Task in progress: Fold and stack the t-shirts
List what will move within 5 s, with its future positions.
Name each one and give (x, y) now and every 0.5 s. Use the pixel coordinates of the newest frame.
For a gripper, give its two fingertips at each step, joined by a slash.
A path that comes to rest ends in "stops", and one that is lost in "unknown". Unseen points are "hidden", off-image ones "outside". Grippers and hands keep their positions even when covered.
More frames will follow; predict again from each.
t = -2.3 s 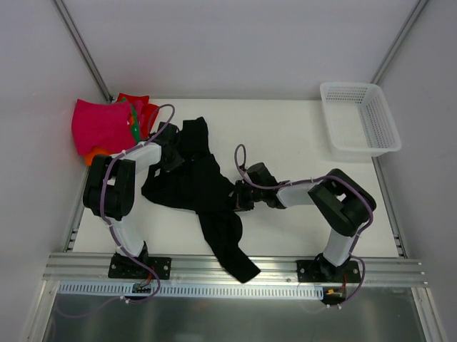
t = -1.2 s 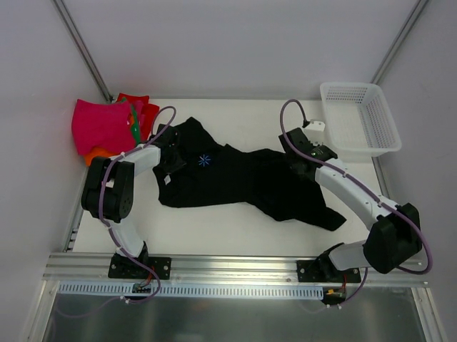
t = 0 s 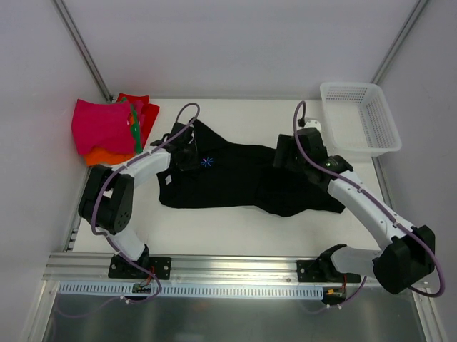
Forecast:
black t-shirt with blue star: (239, 175) (238, 175) (238, 175) (238, 175) (237, 175) (232, 180) (228, 193) (229, 206) stops
robot's left gripper: (198, 167)/(198, 167) (215, 164)/(218, 164) (222, 163)/(225, 163) (223, 163)/(223, 163) (225, 171)/(225, 171) (224, 242)/(224, 242) (217, 278)/(217, 278) (199, 270)/(227, 283) (184, 202)/(184, 202) (200, 190)/(200, 190) (206, 173)/(206, 173)
robot's right gripper: (276, 157)/(299, 161) (262, 186)/(284, 188) (263, 185)/(285, 187) (263, 186)/(285, 188) (265, 185)/(287, 187) (272, 184)/(294, 187) (273, 183)/(296, 187) (271, 182)/(294, 186) (280, 184)/(283, 184) stops

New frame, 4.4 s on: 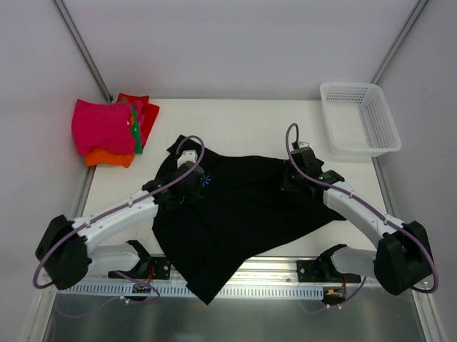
black t-shirt with blue star: (229, 209) (229, 209) (230, 198) (219, 176) (210, 169) (211, 169) (212, 169) (212, 170) (215, 182) (217, 193) (214, 202)
robot's left gripper: (199, 192)/(199, 192) (204, 176)/(204, 176) (212, 159)/(212, 159) (197, 136)/(197, 136) (199, 142)/(208, 139) (199, 166)/(199, 166) (198, 193)/(198, 193) (201, 201)/(201, 201) (205, 219)/(205, 219) (189, 246)/(189, 246) (179, 256)/(179, 256)
robot's right gripper: (281, 183)/(281, 183) (281, 184)/(281, 184) (283, 184)/(283, 184) (286, 185)/(286, 185) (287, 184)/(287, 184) (284, 176)/(284, 176) (284, 175)/(284, 175) (282, 176)/(282, 176) (283, 177)/(283, 177) (286, 176)/(286, 176) (288, 186)/(288, 186)

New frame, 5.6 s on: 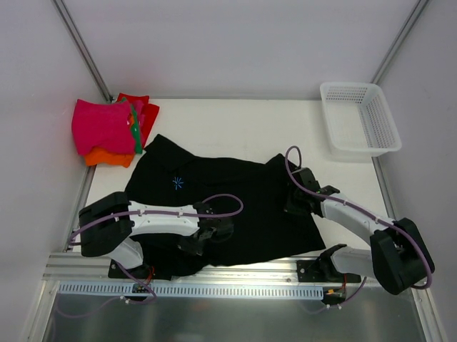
robot's left gripper: (184, 254)/(184, 254) (188, 252)/(188, 252) (186, 253)/(186, 253) (185, 253)/(185, 253) (185, 254)/(185, 254) (185, 253)/(186, 254) (203, 190)/(227, 195) (174, 150)/(193, 143) (155, 132)/(169, 120) (140, 147)/(151, 135) (146, 154)/(155, 142)
robot's right gripper: (284, 210)/(284, 210) (280, 212)/(280, 212) (296, 233)/(296, 233) (300, 234)/(300, 234) (303, 233)/(303, 233) (290, 221)/(290, 221) (271, 196)/(292, 198) (270, 187)/(296, 188) (276, 188)/(300, 190) (274, 190)/(297, 193) (274, 189)/(297, 193)

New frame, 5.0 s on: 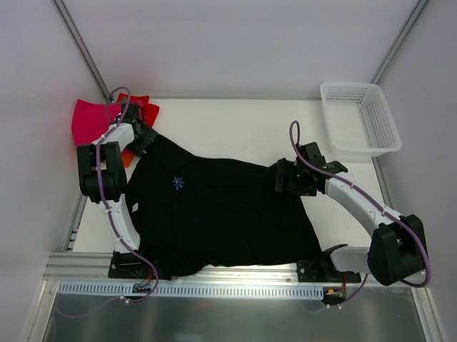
black t-shirt with blue star: (211, 212) (211, 212) (211, 212) (211, 212) (209, 206) (209, 203) (212, 195) (216, 182) (214, 178) (215, 180) (216, 183)
robot's left gripper: (145, 153)/(155, 141) (148, 154)/(155, 144) (153, 144)/(153, 143) (161, 142)/(161, 142) (159, 106)/(159, 106) (157, 100)/(157, 100) (168, 84)/(168, 84) (172, 69)/(172, 69) (164, 70)/(164, 70) stops
robot's right gripper: (274, 189)/(297, 193) (274, 189)/(296, 193) (274, 190)/(296, 193) (275, 183)/(297, 188) (274, 170)/(297, 175) (279, 150)/(301, 157) (280, 143)/(302, 150) (280, 145)/(301, 152) (282, 169)/(283, 170) (281, 174)/(281, 174) (299, 196)/(299, 196)

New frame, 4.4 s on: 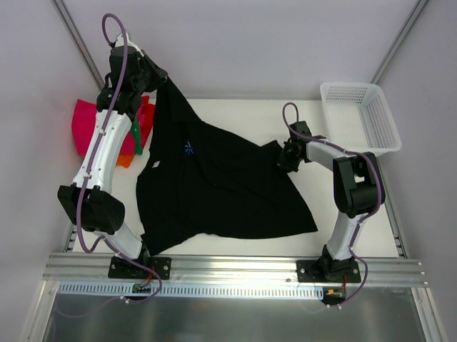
black t-shirt with blue star: (215, 179) (216, 182) (216, 187) (216, 188) (215, 188) (215, 190) stops
robot's left gripper: (165, 72)/(165, 72) (164, 73)/(164, 73) (164, 74)/(164, 74) (164, 75)/(164, 75) (165, 76)/(165, 76) (167, 78)/(167, 78) (169, 83)/(169, 83) (170, 87)/(170, 87) (170, 89)/(170, 89) (169, 91)/(169, 91) (169, 93)/(169, 93)
robot's right gripper: (277, 171)/(277, 171) (296, 190)/(296, 190) (301, 207)/(301, 207) (296, 178)/(301, 180) (283, 153)/(302, 159) (284, 131)/(299, 137) (285, 141)/(292, 145) (287, 144)/(293, 147) (285, 147)/(291, 151) (288, 151)/(288, 151) (291, 152)/(291, 152)

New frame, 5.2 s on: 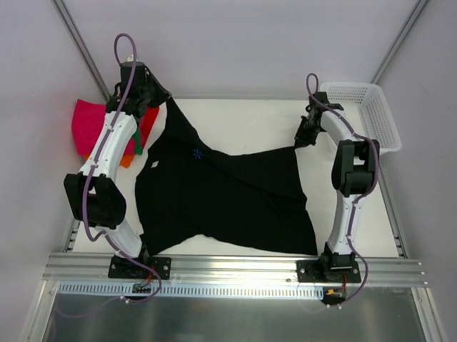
black t-shirt with blue star: (216, 192) (228, 182) (230, 176) (236, 171) (237, 170) (238, 168) (239, 166) (239, 170) (239, 174) stops
robot's left gripper: (169, 94)/(169, 94) (167, 99)/(167, 99) (165, 97)/(165, 97) (167, 86)/(167, 86) (168, 84)/(168, 84) (168, 81)/(168, 81) (167, 84)/(167, 84) (165, 104)/(165, 104) (160, 120)/(160, 120) (161, 131)/(161, 131) (160, 129)/(160, 129)
robot's right gripper: (296, 147)/(296, 147) (311, 119)/(311, 119) (319, 114)/(319, 114) (328, 107)/(328, 107) (328, 107)/(328, 107) (332, 102)/(332, 102) (332, 106)/(332, 106) (333, 117)/(333, 117) (330, 125)/(330, 125) stops

